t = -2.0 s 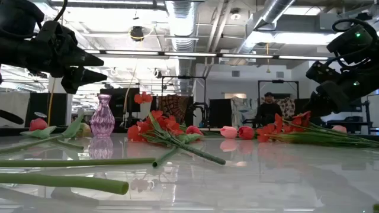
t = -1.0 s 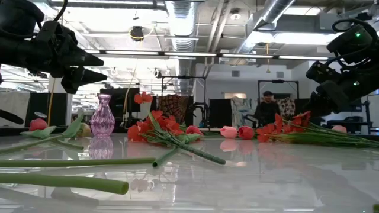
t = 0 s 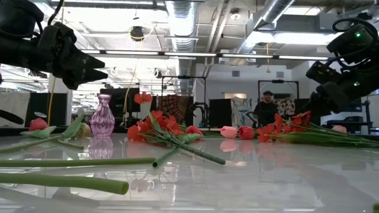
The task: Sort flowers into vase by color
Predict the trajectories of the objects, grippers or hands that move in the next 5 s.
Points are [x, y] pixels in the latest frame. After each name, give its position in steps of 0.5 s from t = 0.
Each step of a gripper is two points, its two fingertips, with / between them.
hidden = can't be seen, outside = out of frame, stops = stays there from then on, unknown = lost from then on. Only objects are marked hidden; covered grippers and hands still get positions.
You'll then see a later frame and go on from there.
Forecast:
red tulip with green stem: [262, 133] [262, 133] [262, 133] [262, 133] [262, 133] [262, 133] [262, 133] [262, 133] [254, 120] [245, 104] [236, 88]
robot's left gripper: [106, 77]/[103, 68] [105, 78]/[107, 67] [103, 69]/[104, 58] [101, 51]/[103, 42] [116, 61]/[117, 55] stops
robot's right gripper: [291, 121]/[291, 121] [280, 101]/[280, 101] [265, 47]/[265, 48] [255, 44]/[255, 45] [270, 91]/[268, 90] [271, 113]/[265, 112] [282, 128]/[274, 127] [280, 133]/[273, 132] [277, 138]/[273, 137] [276, 134]/[276, 134] [261, 108]/[260, 108]

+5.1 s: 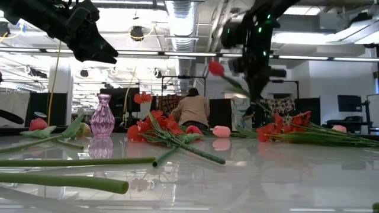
red tulip with green stem: [235, 85] [211, 40] [187, 19] [163, 23] [140, 28] [131, 30] [131, 37] [131, 45] [127, 43] [125, 52] [124, 56]
robot's left gripper: [115, 62]/[116, 56] [109, 59]/[112, 52] [87, 66]/[91, 60] [77, 72]/[81, 68] stops
robot's right gripper: [252, 101]/[252, 101] [213, 64]/[213, 64] [182, 23]/[182, 23] [145, 25]/[145, 25] [129, 28]/[129, 28] [127, 33]/[127, 33] [124, 44]/[125, 44] [125, 50]/[126, 50] [121, 49]/[121, 49] [117, 61]/[117, 61] [116, 63]/[118, 65]

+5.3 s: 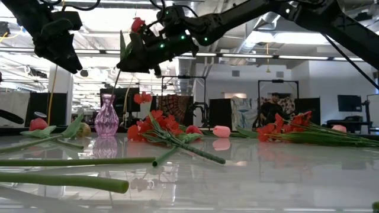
robot's left gripper: [75, 73]/[79, 70] [75, 73]/[79, 70] [75, 73]/[77, 67] [87, 53]/[84, 46] [93, 32]/[85, 19] [112, 35]/[106, 20] outside outside outside outside outside
robot's right gripper: [117, 64]/[122, 68] [139, 67]/[145, 73] [181, 83]/[185, 90] [196, 40]/[198, 52] [238, 11]/[240, 22] [280, 32]/[283, 42] [296, 20]/[299, 34] outside/[309, 13] [337, 8]/[333, 24] [350, 13]/[347, 27] [350, 13]/[348, 27]

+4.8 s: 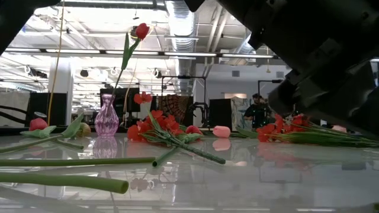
red tulip with green stem: [377, 208] [377, 208] [377, 208] [377, 208] [377, 208] [370, 200] [342, 167] [339, 164] [337, 144] [334, 111] [320, 69]
red flower bunch with grassy leaves: [307, 132] [307, 132] [307, 132] [307, 132] [307, 132] [307, 132] [307, 132] [307, 132] [306, 131] [304, 131] [299, 129]
robot's left gripper: outside outside outside outside outside outside [327, 143]/[355, 155] [338, 155]/[371, 164] [347, 162]/[347, 162] [311, 104]/[311, 104] [279, 62]/[279, 62]
robot's right gripper: [350, 13]/[348, 27] [348, 13]/[347, 27] [341, 18]/[341, 30] [341, 18]/[341, 30] [341, 18]/[341, 30] [341, 17]/[341, 30] [341, 17]/[341, 30] [341, 17]/[341, 30] [330, 23]/[334, 33] [317, 21]/[323, 31] [315, 14]/[320, 26]

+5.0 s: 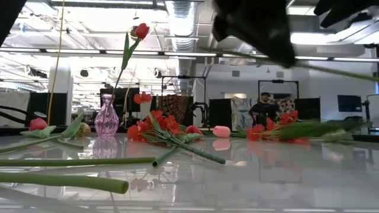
red tulip with green stem: [320, 69] [321, 48] [325, 12] [314, 9] hidden hidden hidden hidden hidden hidden [125, 4]
robot's left gripper: [279, 62]/[279, 62] [235, 22]/[235, 22] outside outside outside outside outside outside outside outside outside
robot's right gripper: [315, 14]/[320, 26] [314, 15]/[319, 26] [314, 15]/[319, 26] [308, 12]/[313, 22] [306, 10]/[311, 21] [296, 8]/[303, 21] [277, 26]/[285, 40] [238, 21]/[244, 36] [213, 17]/[218, 33] outside/[216, 18] outside

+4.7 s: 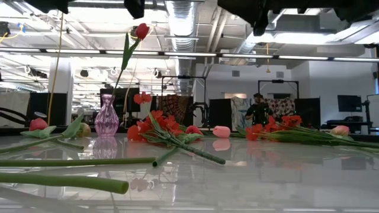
red tulip with green stem: hidden [125, 4] [125, 5] [125, 6] [130, 8] [139, 11] [138, 15] [131, 21] [126, 26] [128, 32] [129, 36]
robot's left gripper: outside outside outside outside outside outside [133, 20]/[132, 9] [102, 38]/[105, 35] [100, 41]/[104, 38] [96, 37]/[99, 35] [93, 33]/[96, 30]
robot's right gripper: outside/[217, 5] outside outside outside outside outside outside [142, 22]/[142, 23] [123, 26]/[124, 26] [123, 37]/[123, 37] [125, 42]/[126, 43]

